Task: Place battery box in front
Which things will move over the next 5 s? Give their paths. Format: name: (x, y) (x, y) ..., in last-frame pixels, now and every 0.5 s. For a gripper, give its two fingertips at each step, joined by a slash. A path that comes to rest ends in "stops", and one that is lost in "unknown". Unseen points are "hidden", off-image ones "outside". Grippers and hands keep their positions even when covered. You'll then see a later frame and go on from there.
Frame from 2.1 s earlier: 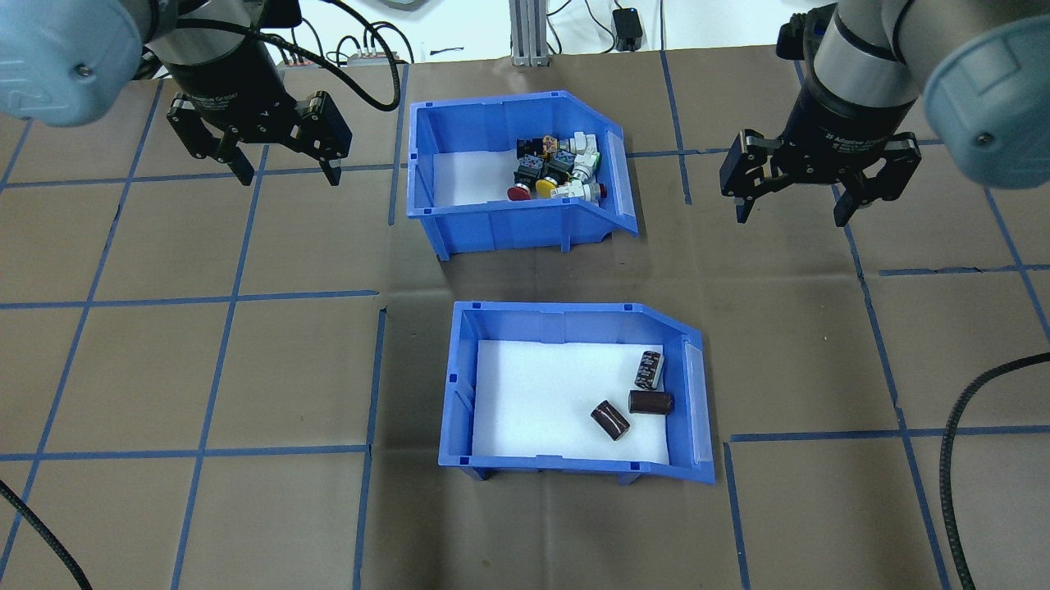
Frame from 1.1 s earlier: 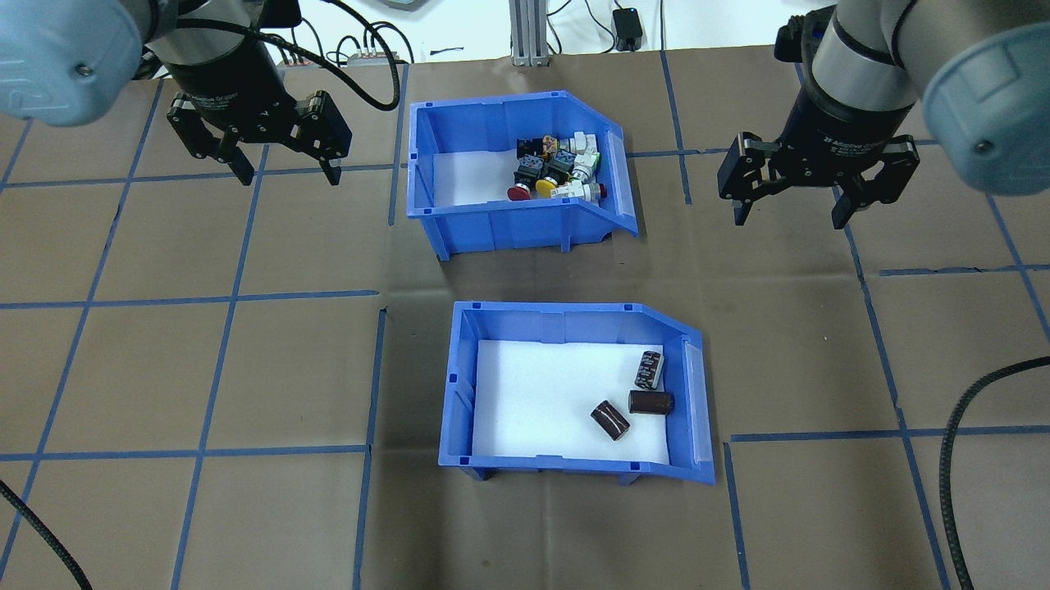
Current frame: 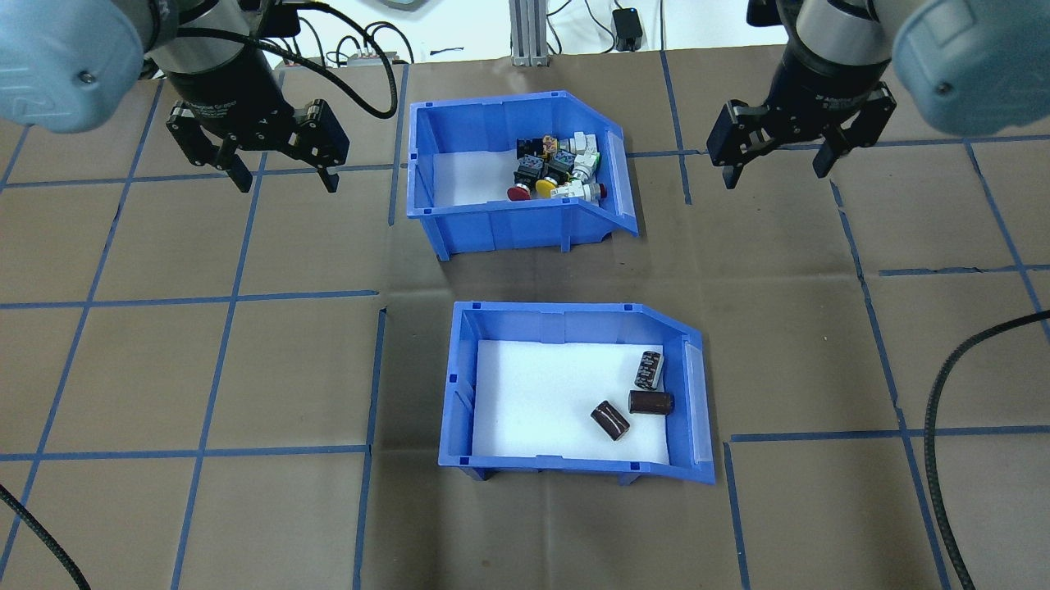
blue bin with black batteries: (576, 390) (576, 390) (576, 390) (576, 390) (576, 390) (576, 390) (576, 390) (576, 390) (576, 390) (580, 379) (554, 333)
blue bin with push buttons: (520, 174) (520, 174) (520, 174) (520, 174) (520, 174) (520, 174) (520, 174) (533, 129) (639, 65) (773, 41) (855, 76)
robot's left gripper: (250, 188)/(330, 188) (253, 237)/(334, 209) (316, 343)/(378, 284) (410, 428)/(447, 354) (489, 449)/(501, 372) (523, 480)/(530, 403) (535, 494)/(538, 417) (551, 482)/(548, 409) (551, 481)/(549, 435) (558, 450)/(558, 450) (534, 404)/(534, 404)
robot's right gripper: (715, 137)/(792, 116) (629, 95)/(686, 56) (541, 158)/(571, 106) (506, 202)/(514, 147) (487, 228)/(490, 174) (492, 231)/(493, 210) (497, 213)/(497, 213) (504, 170)/(504, 170) (621, 99)/(621, 99) (764, 62)/(764, 62) (864, 107)/(864, 107)

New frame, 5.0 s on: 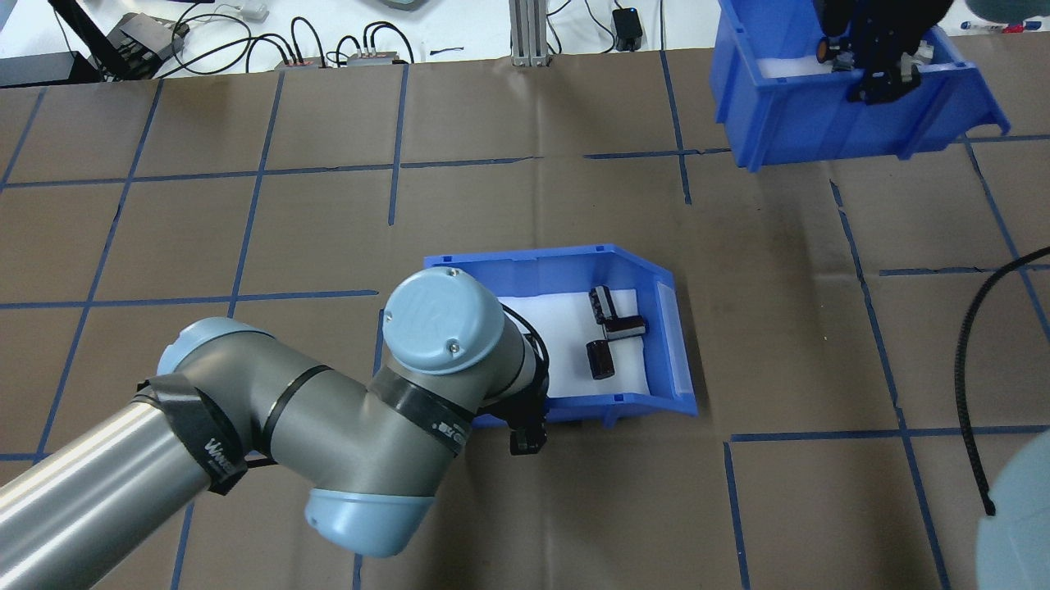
blue bin with black batteries: (558, 336) (518, 300) (477, 214) (481, 164) (516, 158) (549, 171) stops
blue bin with push buttons: (853, 72) (875, 117) (866, 172) (859, 201) (857, 207) (848, 260) (826, 290) (768, 315) (717, 344) (670, 362) (622, 369)
robot's left gripper: (541, 410)/(541, 410) (460, 340)/(460, 340) (421, 258)/(421, 258) (463, 216)/(463, 215) (515, 209)/(515, 201) (531, 234)/(534, 185) (528, 231)/(531, 179) (488, 212)/(498, 155) (374, 230)/(425, 177) (246, 237)/(330, 211) (233, 263)/(320, 248)
robot's right gripper: (857, 99)/(857, 99) (886, 193)/(886, 193) (882, 246)/(882, 246) (883, 254)/(883, 254) (878, 269)/(878, 269) (865, 325)/(865, 325) (843, 354)/(843, 354) (772, 384)/(772, 384) (712, 423)/(712, 423) (644, 439)/(644, 439) (598, 442)/(598, 441)

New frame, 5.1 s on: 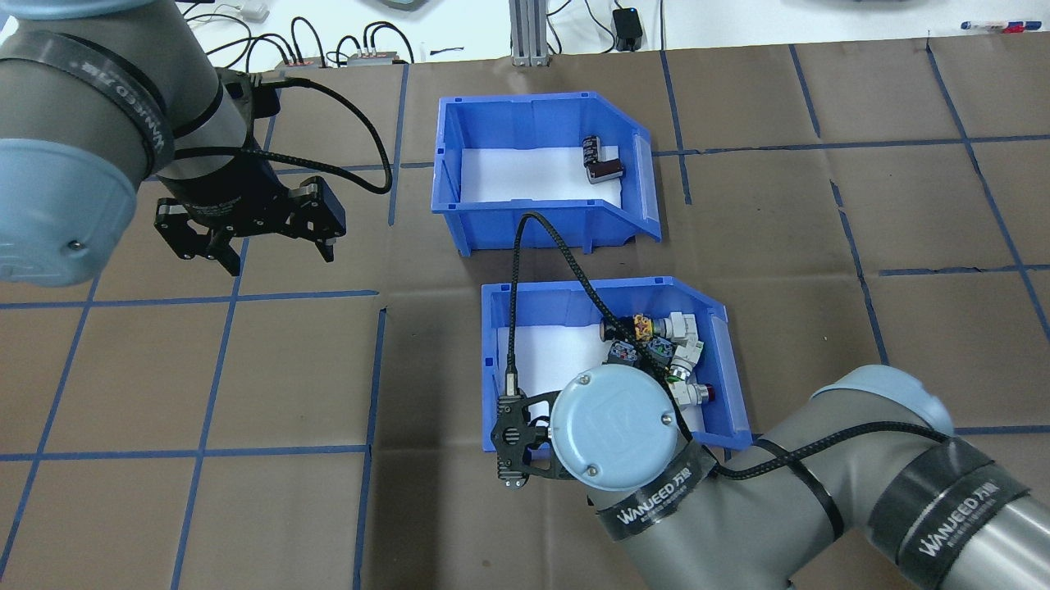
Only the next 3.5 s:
robot's left gripper: (239, 266)/(325, 254) (245, 260)/(326, 260) (237, 248)/(321, 248) (247, 239)/(332, 241) (252, 225)/(336, 227) stops
robot's right gripper: (592, 443)/(592, 442) (587, 478)/(585, 401) (591, 465)/(590, 387) (658, 406)/(675, 326) (720, 331)/(777, 274) (741, 248)/(824, 230) (740, 185)/(830, 192) (744, 182)/(834, 190)

